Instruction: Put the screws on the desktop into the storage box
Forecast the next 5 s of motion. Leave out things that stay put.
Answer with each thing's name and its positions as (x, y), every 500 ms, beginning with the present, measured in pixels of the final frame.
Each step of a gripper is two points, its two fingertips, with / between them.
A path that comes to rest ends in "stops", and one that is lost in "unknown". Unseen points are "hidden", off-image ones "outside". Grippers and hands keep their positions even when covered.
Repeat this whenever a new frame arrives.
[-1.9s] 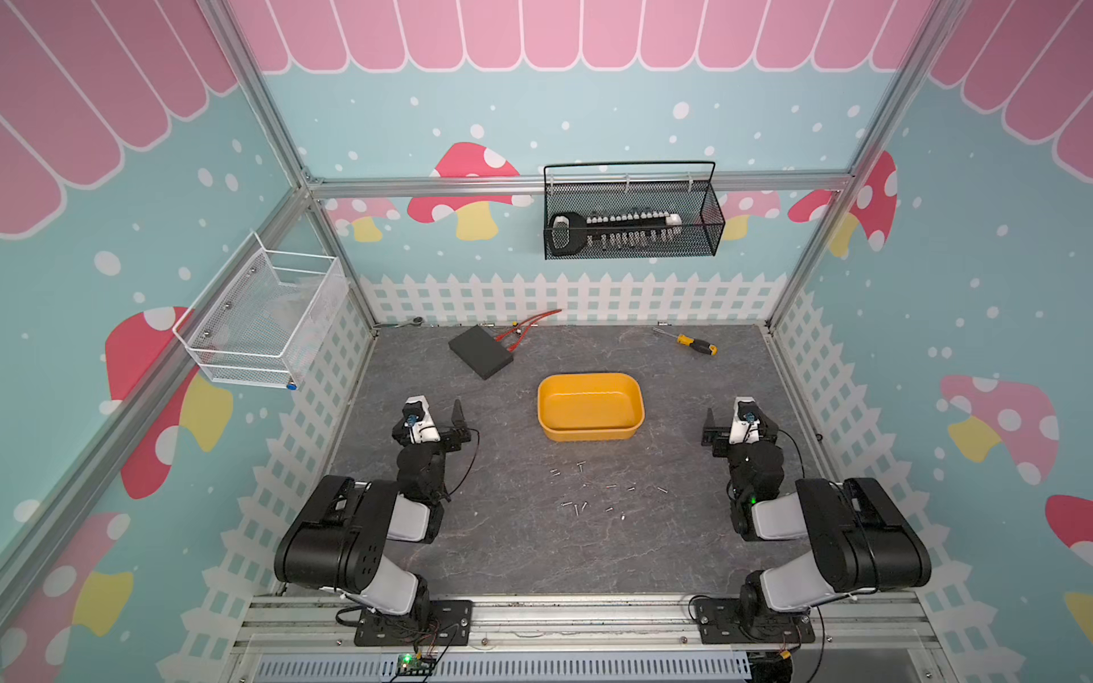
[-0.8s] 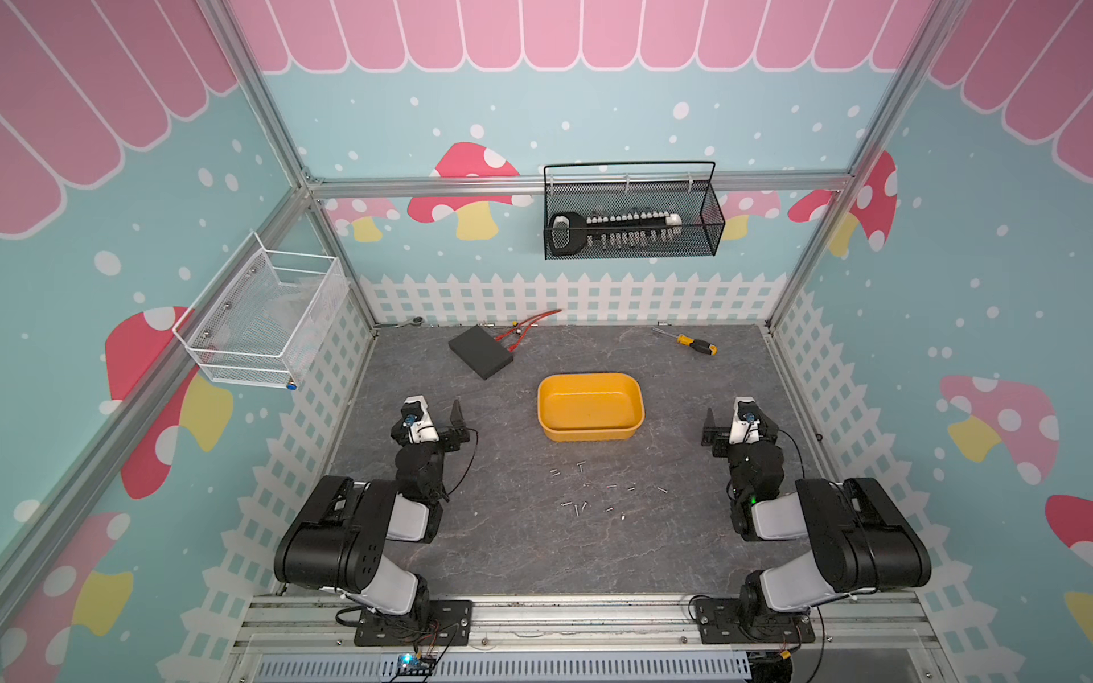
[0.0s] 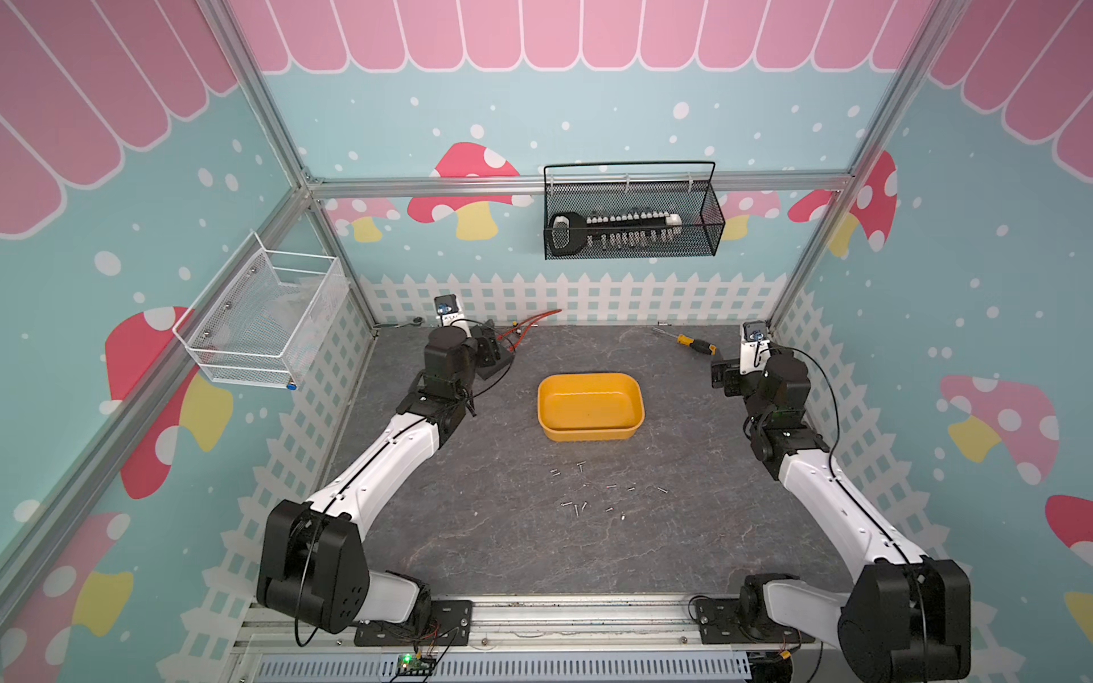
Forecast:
left gripper: (476, 328)/(494, 324) (531, 382)/(535, 369) (543, 400)/(545, 386) (542, 401)/(545, 389) stops
right gripper: (714, 367)/(738, 364) (704, 396)/(700, 379) (680, 434)/(671, 420) (671, 456)/(661, 444) (663, 447)/(655, 435) (665, 475)/(660, 465) (665, 488)/(661, 479) stops

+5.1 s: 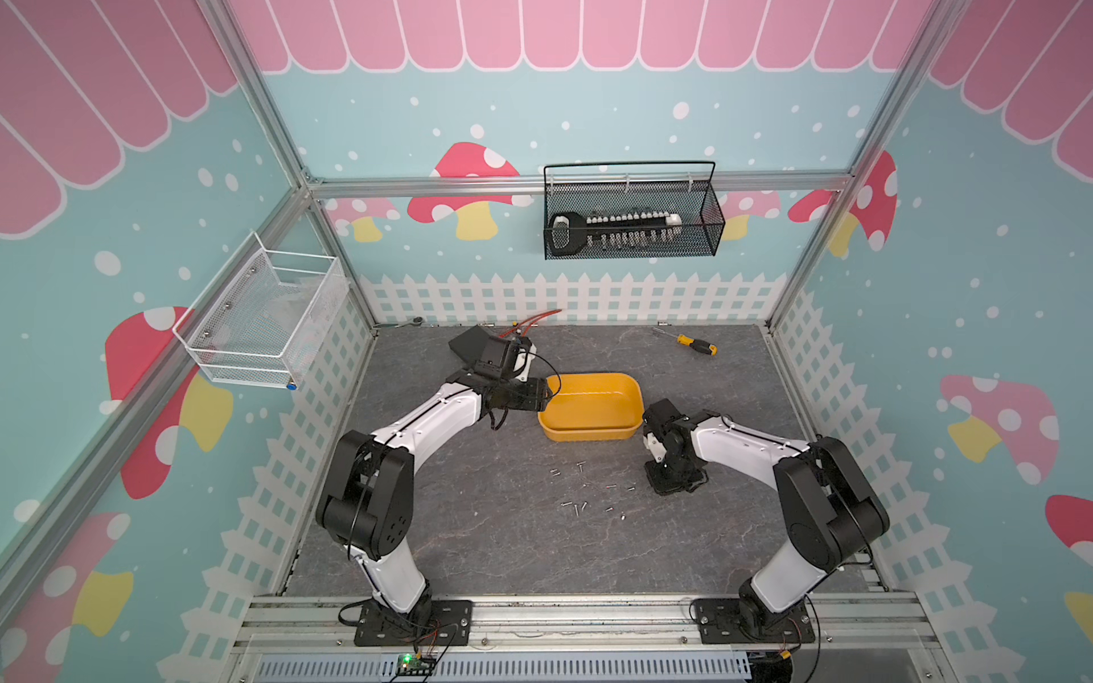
left gripper: (543, 400)/(550, 394) (543, 399)/(550, 394) (542, 397)/(547, 388) (538, 392)/(542, 381) (532, 385)/(534, 372) (531, 384)/(533, 371) (531, 384)/(533, 371) (531, 384)/(533, 371) (562, 448)/(566, 435) (588, 493)/(593, 481) (595, 500)/(602, 490)
right gripper: (661, 490)/(659, 487) (658, 485)/(656, 481) (650, 443)/(649, 440) (630, 417)/(628, 413) (602, 400)/(600, 397) (593, 404)/(592, 400) (593, 403)/(589, 397) (594, 396)/(591, 388) (637, 371)/(634, 358) (665, 401)/(663, 385) (684, 411)/(682, 395)

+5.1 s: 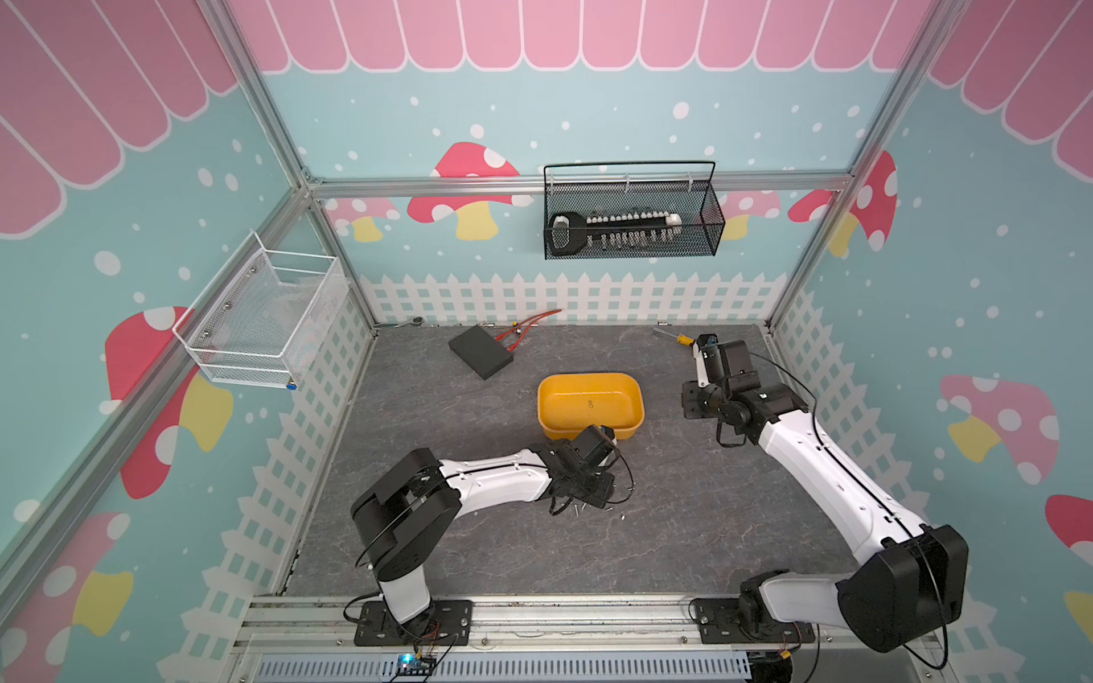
left gripper: (596, 500)/(603, 490) (582, 509)/(591, 500) (581, 507)/(588, 502) (582, 507)/(586, 503) (590, 495)/(593, 491) (592, 475)/(595, 471) (580, 449)/(584, 447) (568, 423)/(572, 422) (561, 419)/(565, 417) stops

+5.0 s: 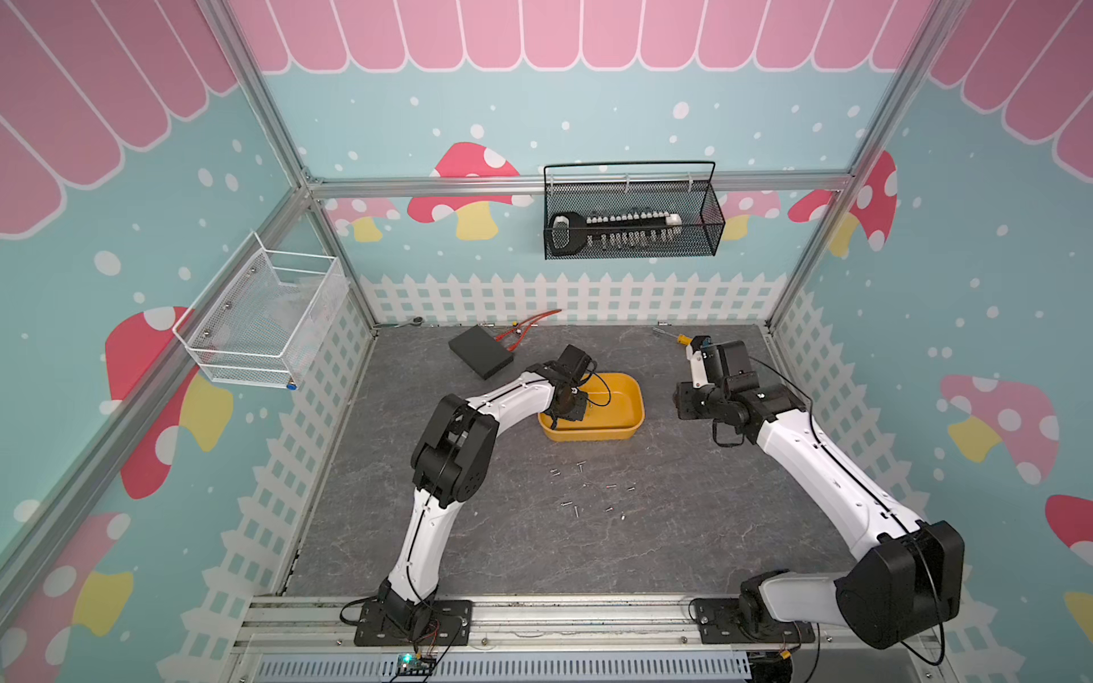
left gripper: (555, 422)/(564, 417) (565, 372)/(572, 362) (500, 360)/(508, 350) (473, 384)/(482, 374) stops
right gripper: (680, 412)/(678, 396) (668, 415)/(663, 400) (619, 477)/(610, 464) (584, 504)/(576, 495) (587, 508)/(576, 503) (577, 508)/(567, 505) (572, 507)/(563, 505) stops

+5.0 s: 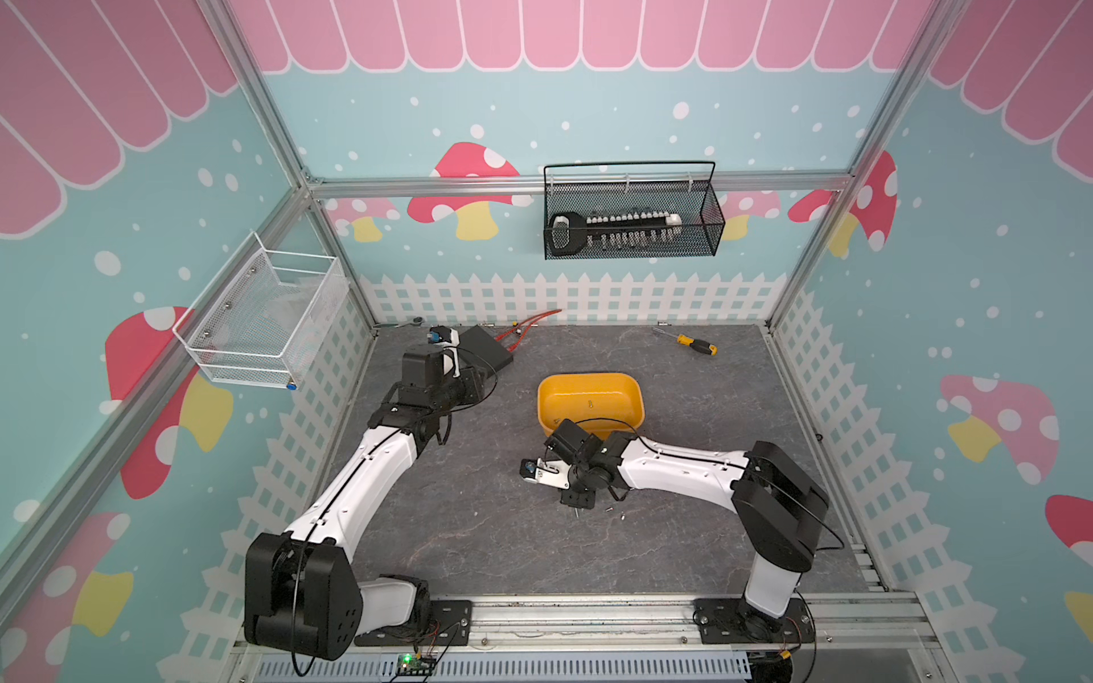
left gripper: (473, 391)/(482, 381) (473, 391)/(482, 381) (473, 391)/(482, 381) (473, 391)/(482, 381) (473, 391)/(482, 381) (473, 391)/(482, 381) (553, 439)/(561, 426) (598, 485)/(609, 474) (616, 497)/(626, 487) (622, 499)/(632, 488) (626, 496)/(634, 489)
right gripper: (570, 499)/(567, 497) (569, 447)/(565, 446) (589, 408)/(586, 406) (599, 406)/(596, 405) (601, 408)/(596, 405) (606, 398)/(598, 391) (666, 359)/(662, 344) (693, 383)/(697, 366) (711, 386)/(718, 369) stops

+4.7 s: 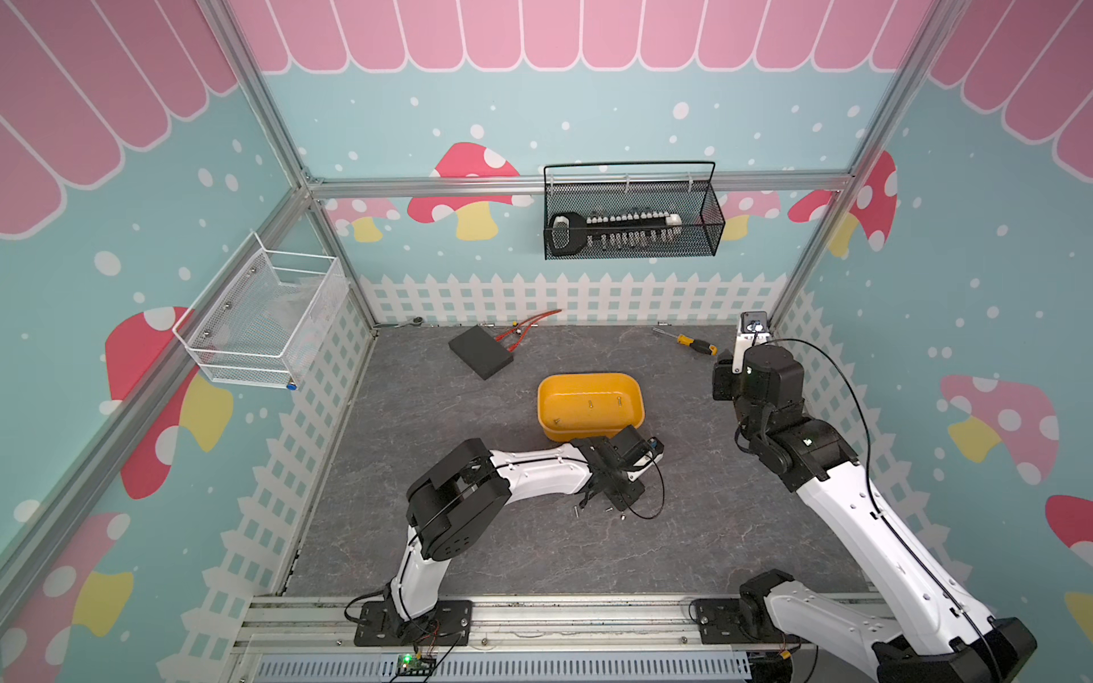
left gripper: (625, 499)/(634, 490) (627, 494)/(634, 489) (628, 492)/(632, 488) (628, 492)/(632, 488) (615, 458)/(619, 455) (599, 416)/(603, 413) (591, 408)/(595, 405) (583, 408)/(586, 404) (575, 406)/(582, 402) (576, 396)/(585, 390) (541, 373)/(549, 364)
right gripper: (716, 388)/(722, 371) (716, 388)/(722, 371) (716, 388)/(722, 371) (716, 388)/(722, 371) (714, 387)/(721, 370) (713, 386)/(720, 369) (711, 387)/(718, 370) (707, 390)/(713, 373) (705, 391)/(710, 374) (698, 394)/(699, 377) (660, 444)/(654, 429)

